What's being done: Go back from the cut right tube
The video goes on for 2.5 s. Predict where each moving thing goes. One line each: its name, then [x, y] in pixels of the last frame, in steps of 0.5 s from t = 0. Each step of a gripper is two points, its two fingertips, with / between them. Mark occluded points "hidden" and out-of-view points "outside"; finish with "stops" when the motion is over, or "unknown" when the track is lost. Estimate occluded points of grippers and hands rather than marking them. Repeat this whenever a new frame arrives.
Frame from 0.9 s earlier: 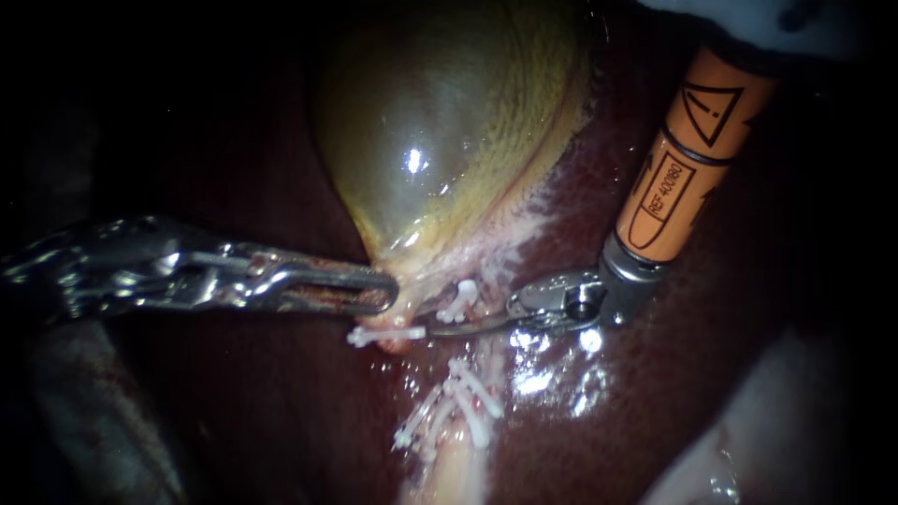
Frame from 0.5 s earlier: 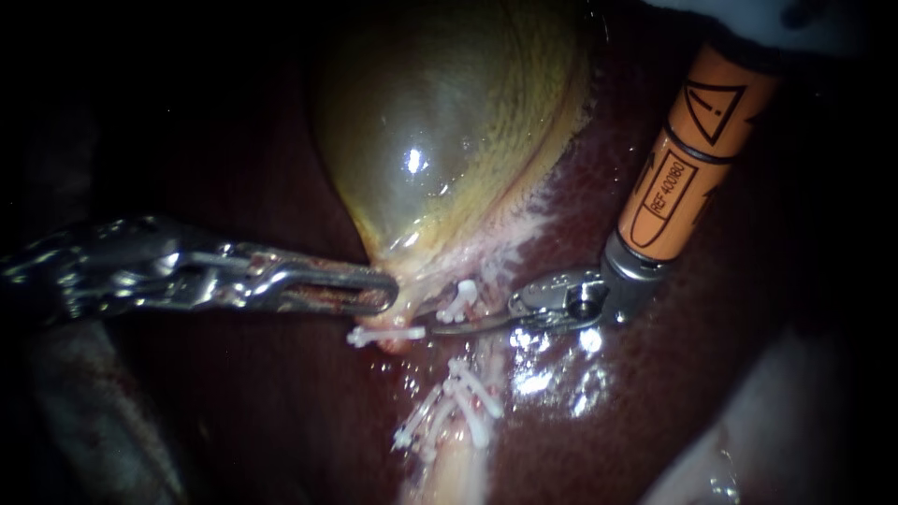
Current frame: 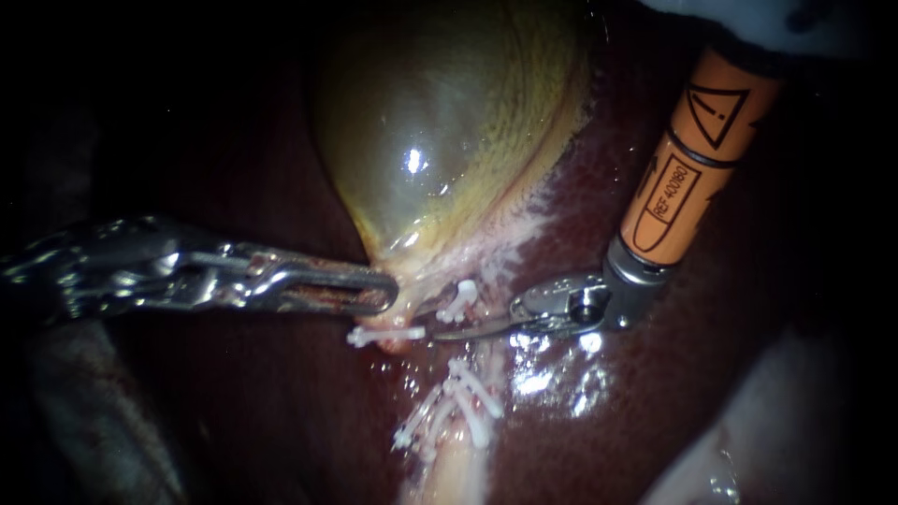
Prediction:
white surgical clip: [459, 300] [457, 302] [460, 302] [481, 290] [475, 297] [474, 301]
right gripper (curved scissors): [431, 335]/[434, 338] [438, 338]/[441, 342] [443, 325]/[452, 359] [495, 330]/[498, 362] [523, 312]/[529, 347] [548, 295]/[560, 333]

